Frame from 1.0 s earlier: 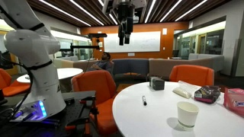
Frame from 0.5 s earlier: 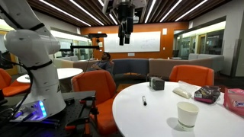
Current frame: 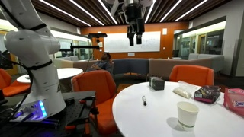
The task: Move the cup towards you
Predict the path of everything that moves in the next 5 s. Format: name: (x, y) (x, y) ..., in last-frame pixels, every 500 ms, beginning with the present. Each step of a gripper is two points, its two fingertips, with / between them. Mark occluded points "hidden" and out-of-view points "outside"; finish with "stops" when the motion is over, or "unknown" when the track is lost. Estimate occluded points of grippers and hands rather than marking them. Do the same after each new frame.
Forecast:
white paper cup: (188, 115) (188, 115) (188, 115) (188, 115) (188, 115) (188, 115) (188, 115) (178, 110) (169, 105) (152, 106) (142, 107)
gripper: (139, 44)/(132, 46) (166, 58)/(155, 58) (185, 82)/(171, 79) (191, 100)/(176, 95) (189, 106)/(175, 100) (184, 108)/(175, 103) (180, 105)/(180, 105) (181, 99)/(180, 99) (164, 97)/(163, 96) (147, 97)/(147, 97) (139, 99)/(139, 98)

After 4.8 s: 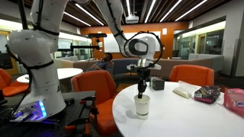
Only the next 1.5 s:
gripper: (140, 98)/(140, 98) (139, 99)/(139, 99) (140, 98)/(139, 95) (139, 86)/(136, 83)

